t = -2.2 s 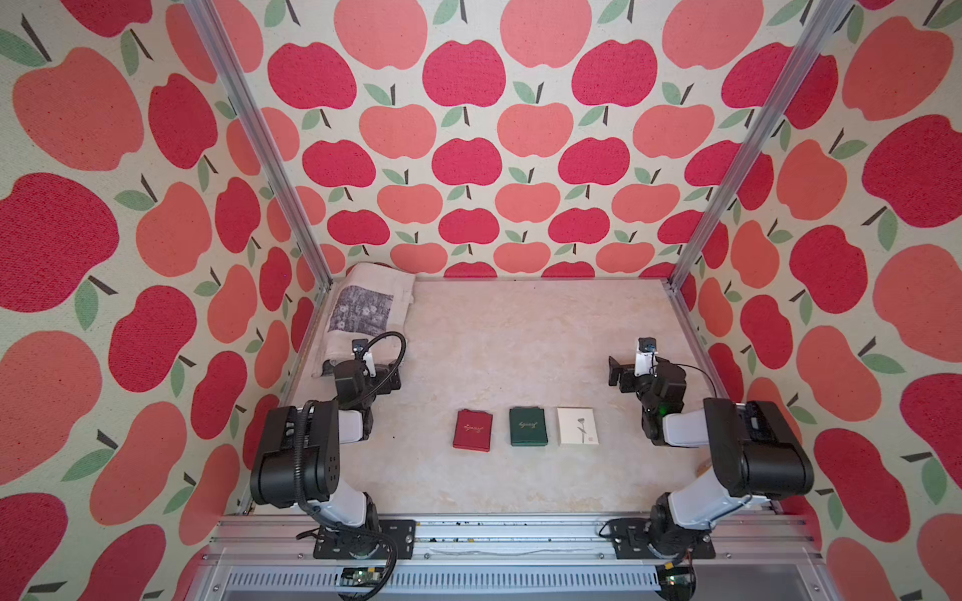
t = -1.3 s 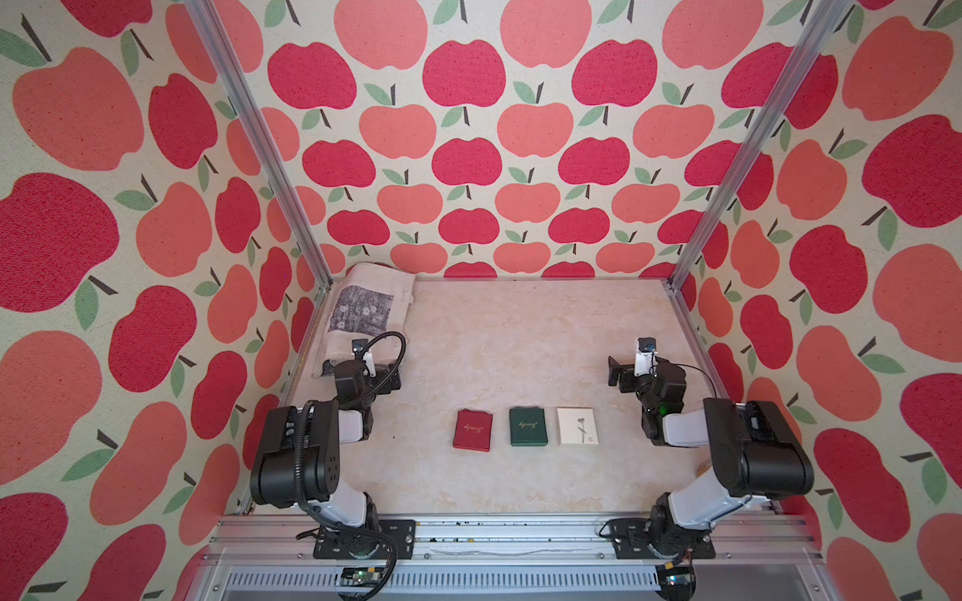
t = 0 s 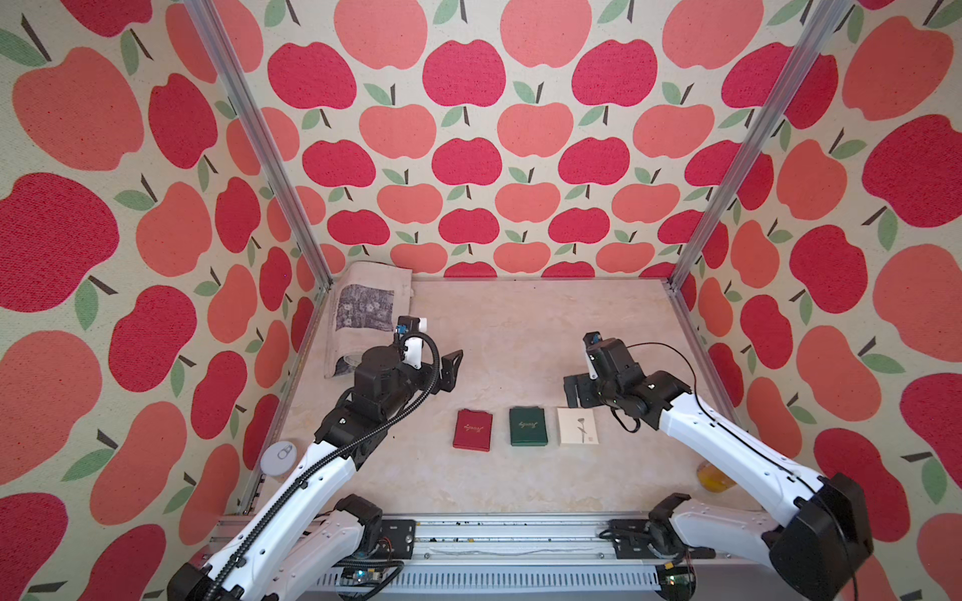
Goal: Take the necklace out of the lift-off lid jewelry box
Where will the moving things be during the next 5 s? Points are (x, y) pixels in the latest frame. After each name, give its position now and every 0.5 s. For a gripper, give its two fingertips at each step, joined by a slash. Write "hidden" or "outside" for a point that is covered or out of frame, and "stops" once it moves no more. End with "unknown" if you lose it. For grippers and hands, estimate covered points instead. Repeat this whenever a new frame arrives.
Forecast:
cream box lid with flower print: (577, 425) (577, 425) (577, 425) (578, 424) (580, 412) (564, 377) (550, 386) stops
robot's left gripper: (424, 343)/(461, 353) (452, 365)/(488, 383) (458, 368)/(494, 386) (463, 364)/(498, 388) (462, 359)/(498, 381) (489, 380)/(512, 415) (510, 381)/(529, 419) (520, 381)/(538, 419) stops
robot's right gripper: (566, 387)/(604, 381) (555, 424)/(592, 419) (557, 429)/(595, 426) (558, 426)/(592, 424) (566, 412)/(599, 411) (554, 382)/(583, 375) (540, 396)/(567, 384) (535, 393)/(561, 381) stops

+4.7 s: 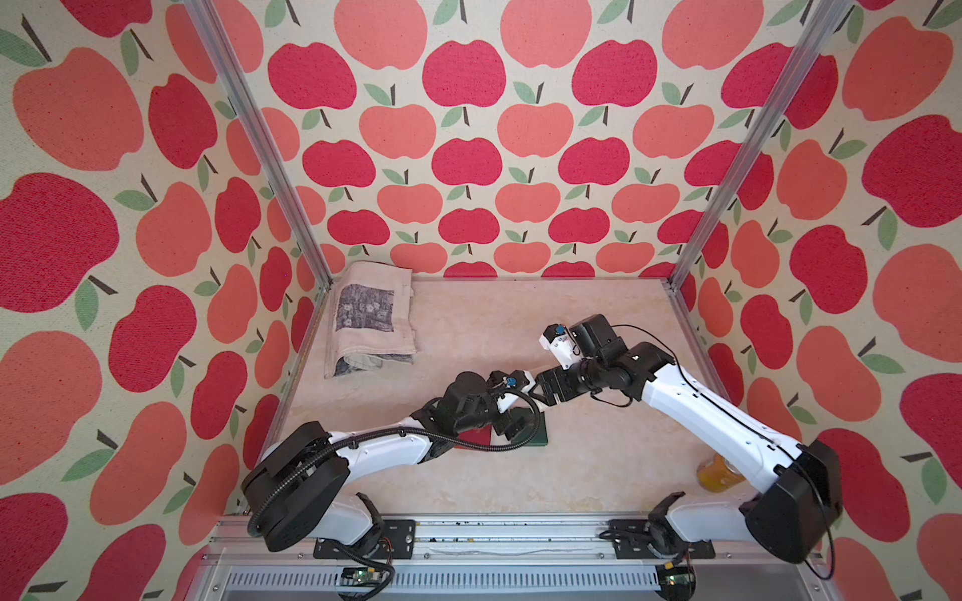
cream box lid with flower print: (546, 386) (546, 386) (548, 384) (551, 382) (567, 375) (588, 385) (599, 413) stops
cream box base: hidden hidden hidden (546, 386) (540, 392) (530, 398) stops
robot's left gripper: (521, 381)/(540, 415) (522, 383)/(538, 413) (522, 384)/(538, 415) (525, 382)/(541, 414) (522, 387)/(538, 419) (507, 391)/(524, 424) stops
robot's right gripper: (529, 393)/(556, 382) (528, 393)/(554, 383) (528, 395)/(554, 385) (535, 390)/(560, 383) (550, 375)/(574, 370) (572, 384)/(601, 384) (582, 416)/(614, 419) (585, 405)/(620, 408) (556, 383)/(569, 381) (544, 394)/(551, 392) (542, 396)/(547, 394)

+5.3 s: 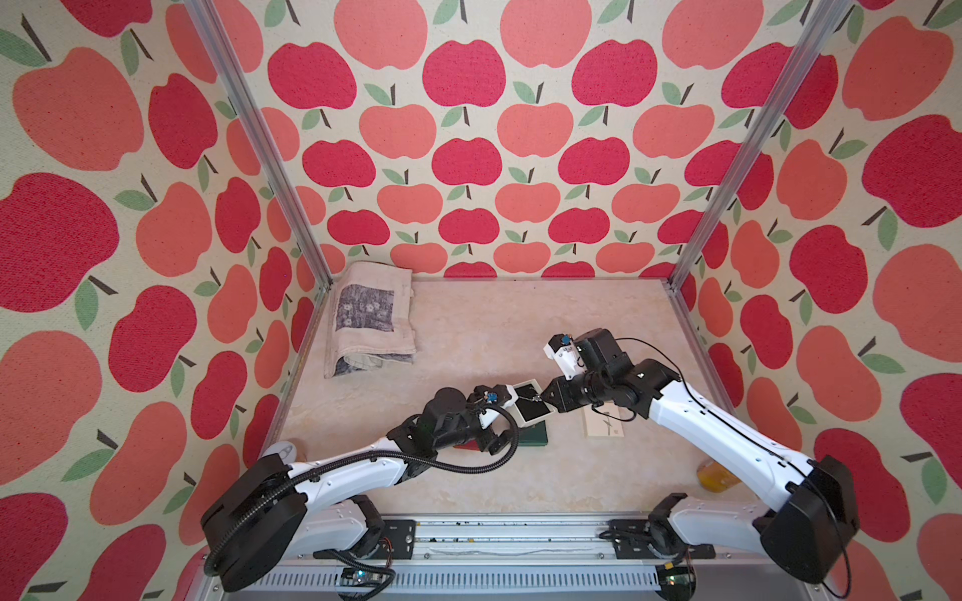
cream box base: (529, 401) (531, 400) (538, 393) (542, 385) (551, 377) (557, 379) stops
black foam insert: (529, 401) (531, 400) (538, 393) (542, 385) (551, 377) (557, 379) stops
thin silver necklace: (534, 398) (535, 397) (541, 390) (545, 382) hidden (559, 379) (559, 381) (558, 385) hidden hidden hidden
robot's right gripper: (541, 397)/(545, 396) (543, 398)/(544, 398) (552, 390)/(553, 390) (560, 380)/(562, 380) (571, 373)/(572, 372) (579, 379)/(580, 379) (573, 389)/(575, 388) (566, 387)/(581, 387) (549, 383)/(566, 378) (542, 388)/(558, 382) (542, 387)/(560, 380)

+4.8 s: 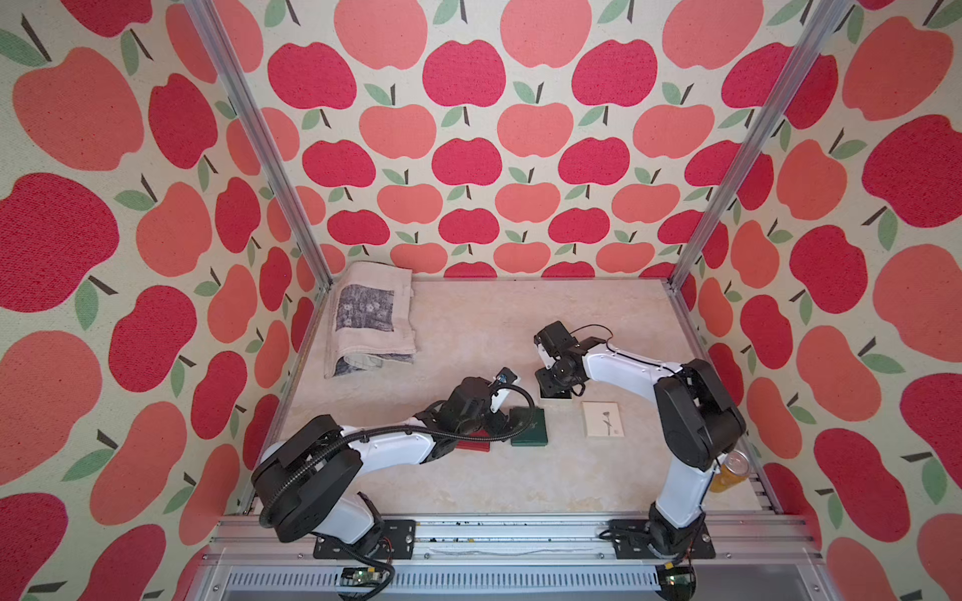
robot's left gripper: (498, 387)/(524, 414) (498, 387)/(523, 414) (497, 387)/(521, 411) (500, 385)/(523, 408) (502, 385)/(524, 406) (514, 388)/(533, 411) (528, 388)/(544, 410) (534, 388)/(546, 405) (538, 397)/(539, 399) stops
robot's right gripper: (542, 388)/(559, 380) (541, 387)/(560, 379) (540, 383)/(552, 379) (547, 385)/(551, 383) (551, 375)/(555, 374) (544, 373)/(547, 372) (538, 386)/(542, 385) (536, 386)/(540, 384) (536, 390)/(541, 388) (537, 387)/(546, 384) (543, 389)/(555, 385)

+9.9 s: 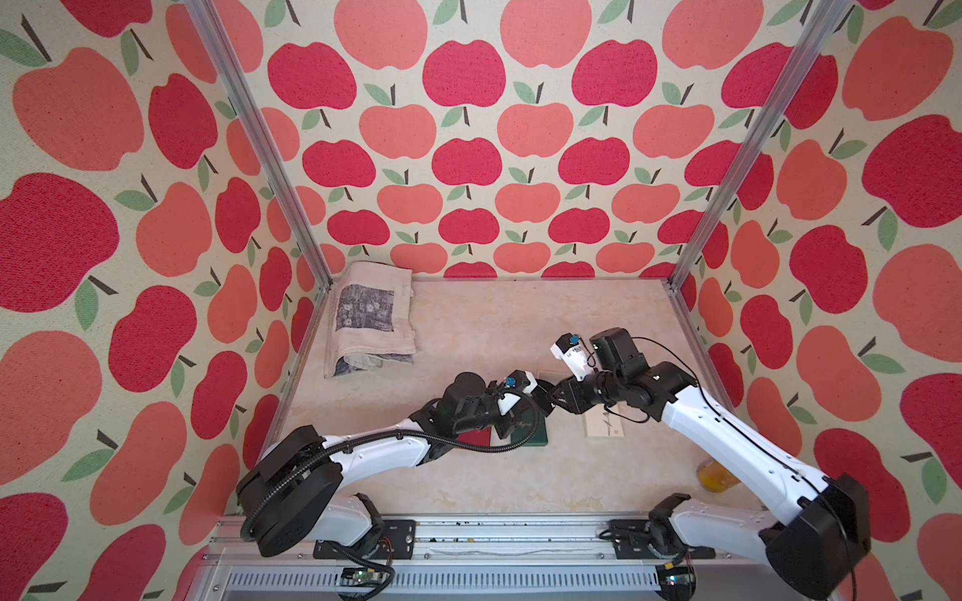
black foam insert: (541, 397) (541, 397) (541, 397) (540, 397) (538, 398) (537, 399) (535, 400) (535, 398) (539, 402) (544, 412) (549, 422)
thin silver necklace: hidden hidden hidden hidden hidden hidden hidden (549, 398) (549, 392) (550, 382) (553, 372)
robot's left gripper: (536, 401)/(537, 403) (536, 402)/(537, 404) (535, 403)/(536, 405) (534, 403)/(535, 405) (533, 404)/(534, 406) (532, 405)/(532, 407) (531, 406)/(532, 408) (530, 404)/(531, 406) (532, 406)/(532, 408) (534, 415)/(535, 417) (539, 428)/(540, 430)
robot's right gripper: (547, 398)/(554, 394) (545, 404)/(552, 401) (546, 406)/(550, 404) (549, 392)/(553, 390) (545, 397)/(553, 393) (542, 408)/(550, 404) (538, 410)/(541, 408) (538, 406)/(540, 404) (544, 384)/(546, 383) (547, 369)/(550, 368) (551, 356)/(554, 355)

